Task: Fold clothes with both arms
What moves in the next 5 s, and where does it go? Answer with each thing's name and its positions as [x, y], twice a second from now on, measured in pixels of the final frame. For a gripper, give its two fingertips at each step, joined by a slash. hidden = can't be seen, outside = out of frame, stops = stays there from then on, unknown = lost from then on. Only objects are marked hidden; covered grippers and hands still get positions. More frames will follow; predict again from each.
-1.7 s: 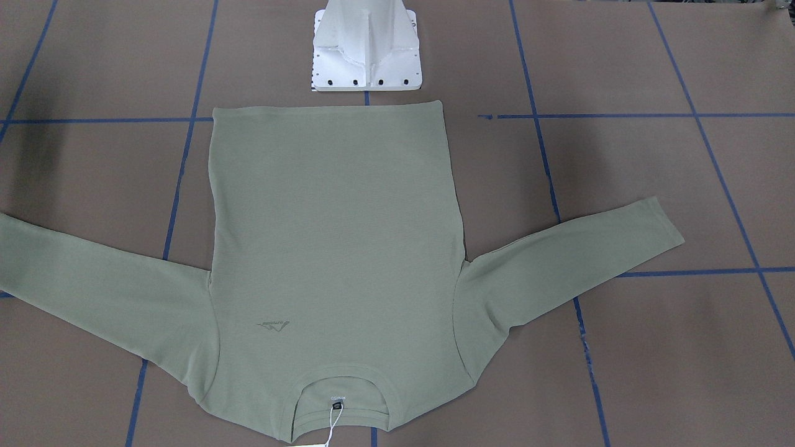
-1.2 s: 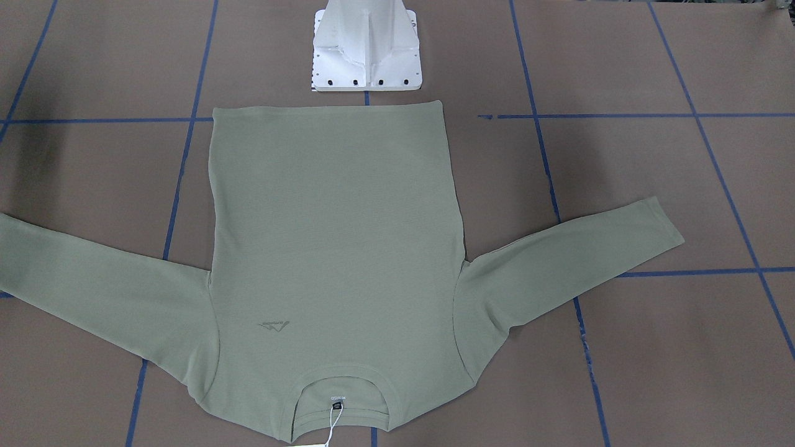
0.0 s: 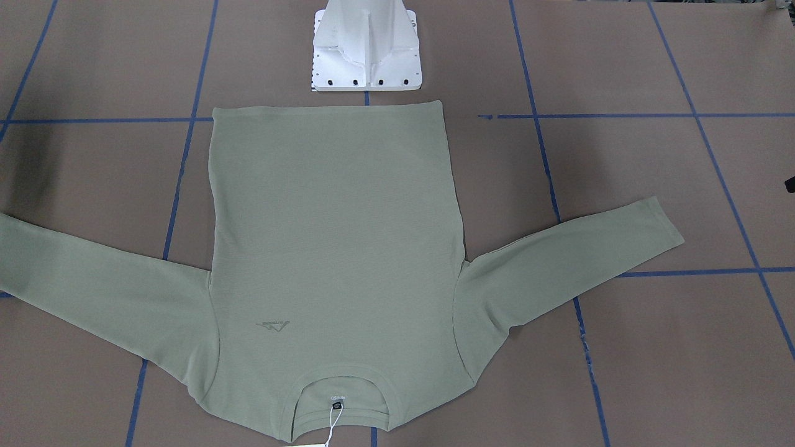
green long-sleeved shirt: [338, 272] [338, 272] [338, 272] [338, 272] [338, 272] [338, 272] [340, 272] [345, 272] [353, 271] [361, 270] [365, 269]
robot's left gripper: outside/[788, 188] outside/[782, 189] outside/[780, 188] outside/[780, 188] outside/[780, 188] outside/[780, 187] outside/[779, 186] outside/[775, 182] outside/[773, 178] outside/[773, 179] outside/[758, 185]
robot's right gripper: outside outside outside outside outside outside outside [96, 260]/[95, 260] [291, 266]/[290, 266] [439, 263]/[437, 263] [479, 263]/[471, 262]

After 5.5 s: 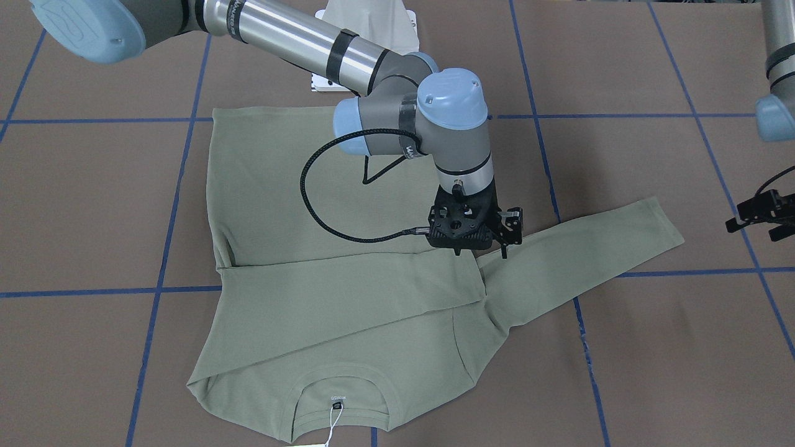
green long-sleeved shirt: [365, 269] [365, 269] [365, 269] [365, 269] [365, 269] [365, 269] [364, 269] [360, 269] [356, 269] [349, 270] [342, 271]
robot's left gripper: [767, 237]/[727, 229] [732, 248]/[696, 243] [709, 244]/[680, 241] [692, 243]/[667, 240] [685, 241]/[670, 240] [683, 240]/[671, 239] [675, 239]/[674, 239] [644, 230]/[643, 230] [557, 218]/[556, 218] [447, 234]/[446, 235] [312, 266]/[311, 267]
robot's right gripper: [501, 257]/[461, 254] [414, 262]/[365, 257] [314, 264]/[267, 262] [303, 261]/[256, 260] [306, 260]/[259, 259] [307, 259]/[260, 258] [307, 257]/[261, 256] [256, 248]/[211, 247] [132, 244]/[89, 245] [88, 244]/[46, 243] [31, 222]/outside

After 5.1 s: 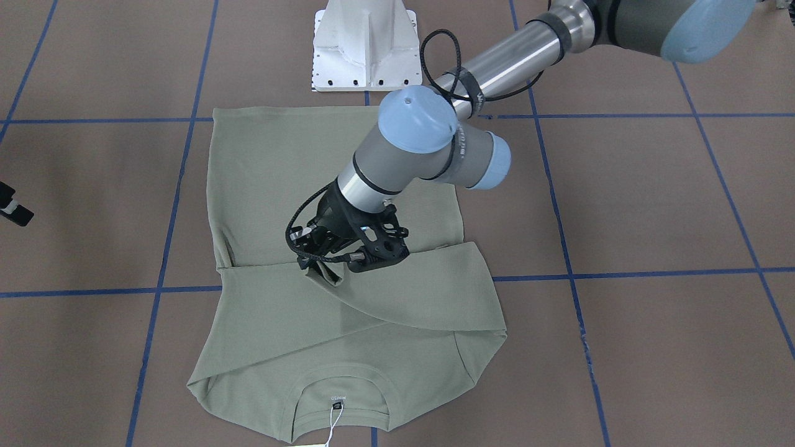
robot's left gripper: [304, 266]/[303, 266] [267, 266]/[265, 266] [255, 269]/[239, 271] [321, 251]/[279, 255] [422, 230]/[384, 226] [471, 215]/[435, 208] [470, 209]/[435, 201] [473, 199]/[438, 189] [477, 199]/[441, 189] stops
robot's right gripper: [28, 221]/outside [18, 218]/outside [18, 216]/outside [79, 203]/[38, 201] [194, 178]/[157, 171] [241, 145]/[209, 136] [239, 125]/[214, 113] [234, 120]/[213, 107] [231, 123]/[210, 110] stops

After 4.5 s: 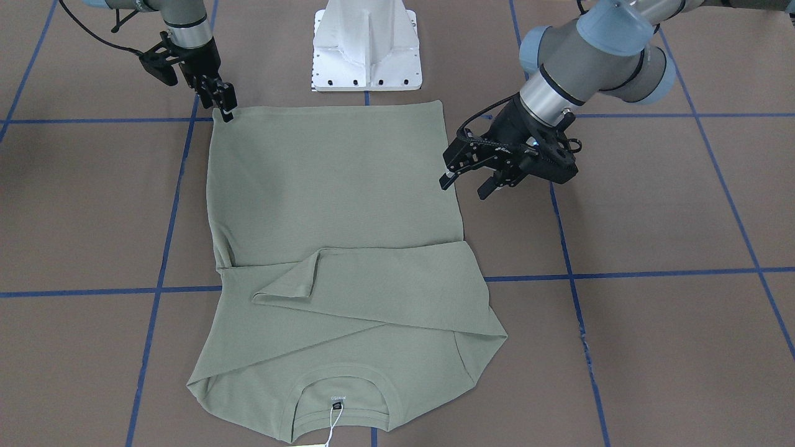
green long-sleeved shirt: [342, 271] [342, 271] [342, 271] [342, 271] [342, 271] [342, 271] [342, 271] [342, 271] [341, 269] [341, 273] [343, 289]
robot's left gripper: [477, 197]/[442, 187] [480, 197]/[445, 187] [482, 196]/[447, 187] [492, 172]/[462, 170] [479, 132]/[452, 137] [472, 115]/[447, 122] [450, 103]/[428, 110] [440, 106]/[433, 109] [427, 98]/[426, 98] [418, 80]/[418, 80] [456, 148]/[455, 148]
robot's right gripper: [229, 122]/[210, 110] [228, 121]/[212, 110] [221, 116]/[220, 116] [228, 107]/[227, 106] [228, 105]/[228, 105] [229, 106]/[228, 106] [228, 107]/[227, 106] [228, 107]/[227, 106] [227, 106]/[226, 105] [217, 98]/[217, 97] [226, 160]/[225, 159]

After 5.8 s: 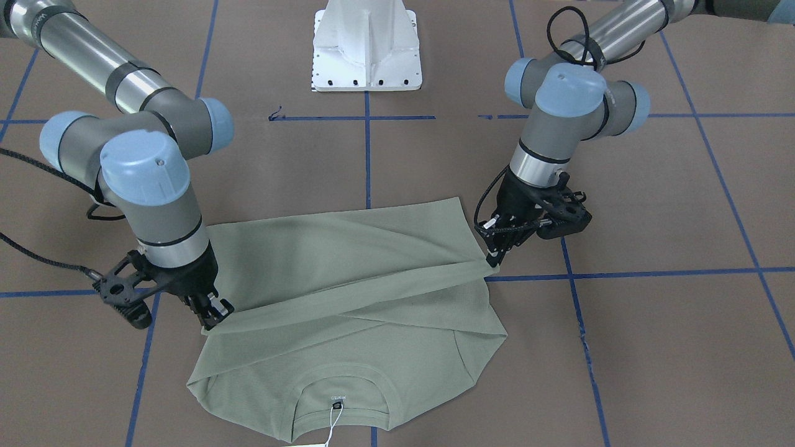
robot's left gripper: [492, 263]/[491, 264] [503, 306]/[502, 307] [507, 314]/[506, 314] [510, 317]/[505, 318] [524, 316]/[502, 321] [521, 314]/[499, 319] [522, 313]/[499, 318] [521, 311]/[499, 316] stops
robot's right gripper: [211, 322]/[210, 322] [212, 368]/[211, 367] [212, 376]/[211, 375] [212, 377]/[211, 376] [209, 381]/[208, 379] [204, 383]/[203, 382] [211, 386]/[200, 377] [216, 330]/[193, 312] [215, 269]/[196, 251] [217, 253]/[198, 236] [215, 251]/[201, 238]

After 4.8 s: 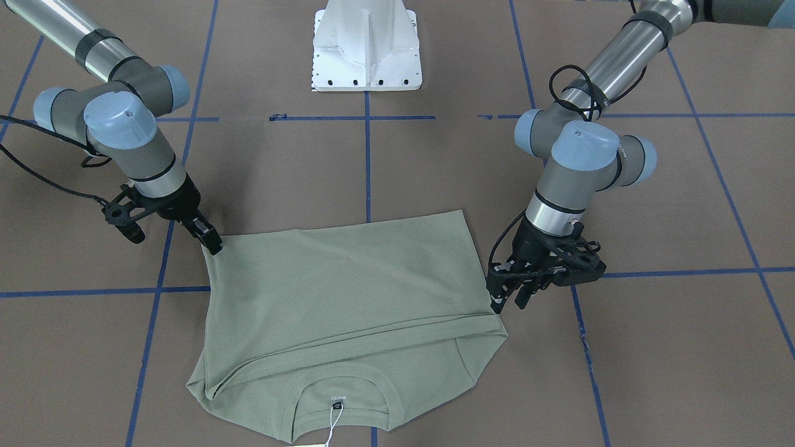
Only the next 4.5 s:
green long-sleeved shirt: [347, 322] [337, 315] [327, 309] [311, 269] [295, 228] [281, 190] [281, 190] [290, 193] [317, 202] [335, 209]
robot's left gripper: [518, 307]/[495, 311] [517, 307]/[495, 311] [512, 303]/[489, 306] [497, 275]/[475, 277] [445, 213]/[424, 215] [417, 180]/[395, 185] [421, 180]/[400, 187] [420, 186]/[404, 192] [433, 199]/[432, 199] [488, 264]/[488, 264]
robot's right gripper: [217, 252]/[199, 236] [212, 247]/[206, 241] [190, 214]/[189, 214] [193, 141]/[192, 140] [231, 65]/[230, 64] [241, 51]/[236, 47] [234, 81]/[210, 60] [231, 85]/[206, 63] [230, 86]/[205, 64] [226, 91]/[202, 69]

